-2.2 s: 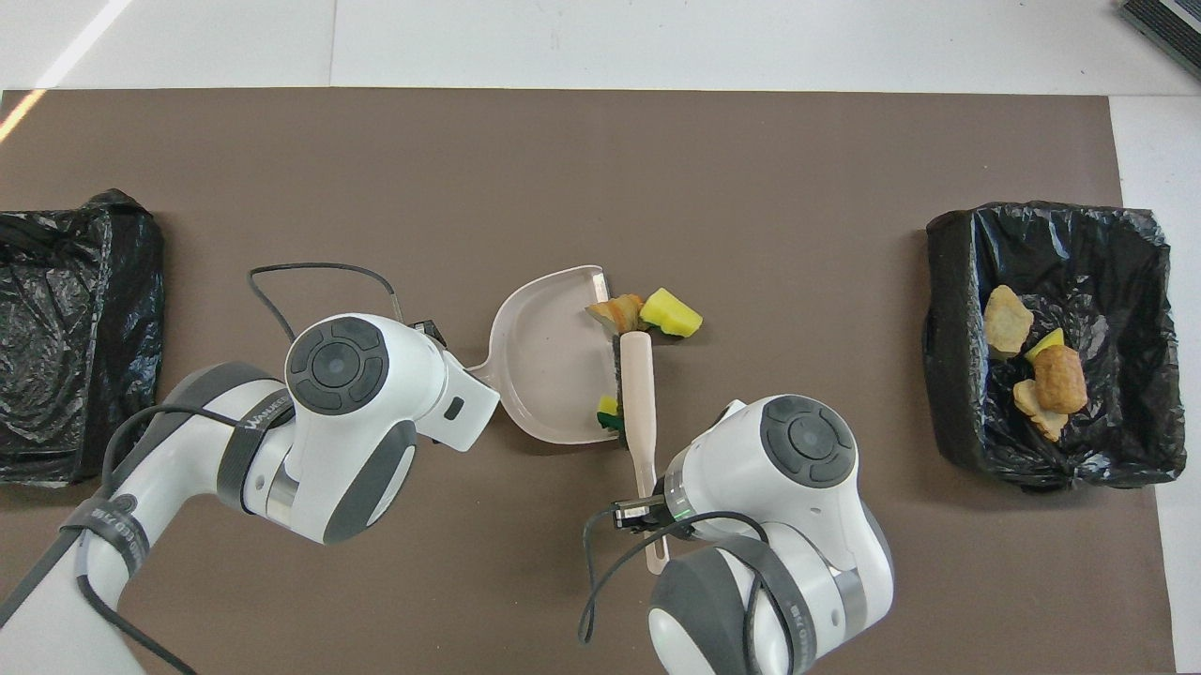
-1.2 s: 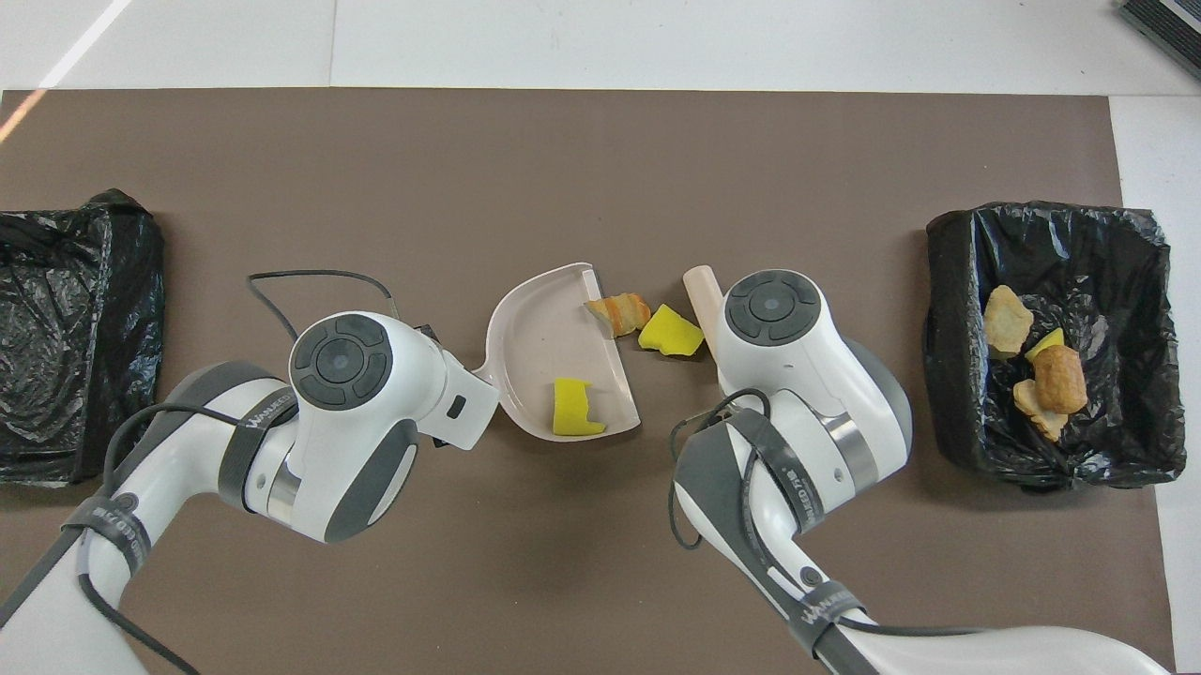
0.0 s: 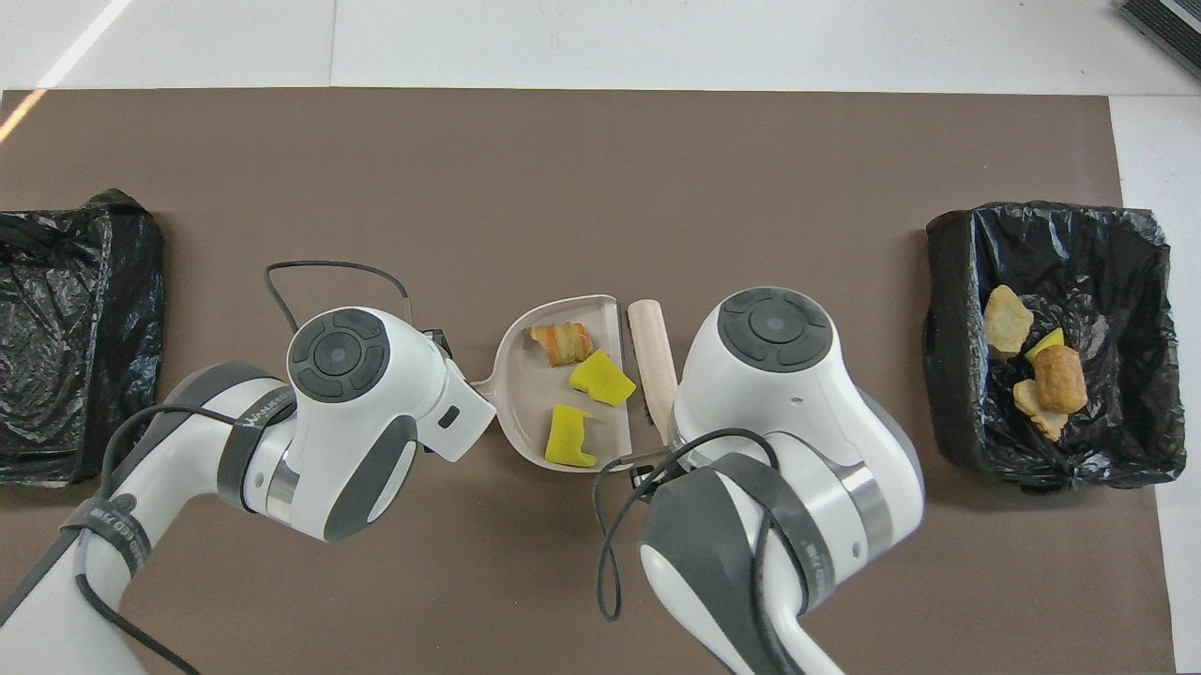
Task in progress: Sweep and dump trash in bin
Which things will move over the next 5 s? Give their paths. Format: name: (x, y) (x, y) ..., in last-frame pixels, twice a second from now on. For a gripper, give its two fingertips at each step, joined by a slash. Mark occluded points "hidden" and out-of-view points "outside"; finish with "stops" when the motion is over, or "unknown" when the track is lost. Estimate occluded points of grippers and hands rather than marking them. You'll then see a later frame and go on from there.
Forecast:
beige dustpan: (548, 384) (505, 365) (414, 345) (225, 330) (43, 353) (3, 369) (0, 366) hidden hidden (5, 345) (51, 329)
beige hand brush: (666, 420) (742, 509) (682, 522) (607, 520) (595, 511) stops
croissant piece: (561, 341) (521, 320) (439, 299) (256, 280) (68, 299) (2, 313) hidden (17, 278) (19, 287) hidden hidden
yellow sponge chunk: (602, 379) (561, 360) (476, 342) (290, 326) (102, 348) (19, 366) hidden (10, 333) (4, 339) hidden hidden
notched yellow sponge piece: (569, 435) (524, 419) (436, 405) (246, 395) (57, 422) (0, 437) (0, 377) hidden hidden hidden hidden
robot's left gripper: (440, 399)/(438, 376) (378, 377)/(377, 353) (267, 352)/(268, 326) (110, 339)/(113, 312) outside outside outside outside outside outside outside
robot's right gripper: (768, 536)/(744, 539) (736, 597)/(712, 599) (679, 595)/(657, 596) (627, 590)/(606, 592) (613, 576)/(593, 578) (622, 558)/(571, 562) (711, 414)/(637, 413) (887, 325)/(811, 322) (1050, 315)/(955, 306) outside/(1135, 317) outside/(1152, 352)

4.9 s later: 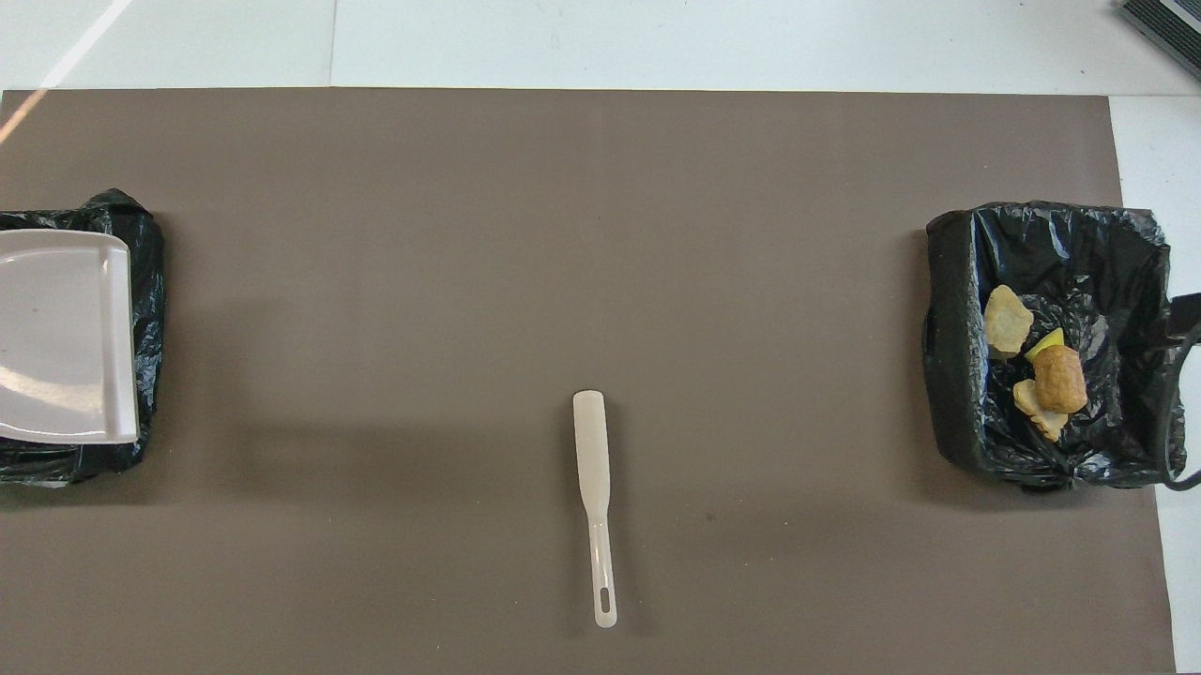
beige dustpan: (26, 336) (179, 297) (301, 266) (478, 220) (567, 211) (587, 241) (600, 261) stops
robot's left gripper: outside (109, 358)/(91, 335) (358, 333)/(333, 321) (485, 293)/(461, 289) (577, 287)/(551, 288) (601, 300)/(577, 301) (614, 324)/(576, 326) (559, 277)/(483, 287) (435, 249)/(352, 253) (306, 241)/(219, 241) (178, 260)/(83, 255)
robot's right gripper: outside/(1158, 345) outside/(1137, 361) outside/(1123, 361) outside/(1119, 360) outside/(1119, 360) outside/(1119, 360) outside/(1125, 360) outside/(1110, 361) outside/(1110, 361) outside/(1109, 361) (1197, 396)/(1087, 393)

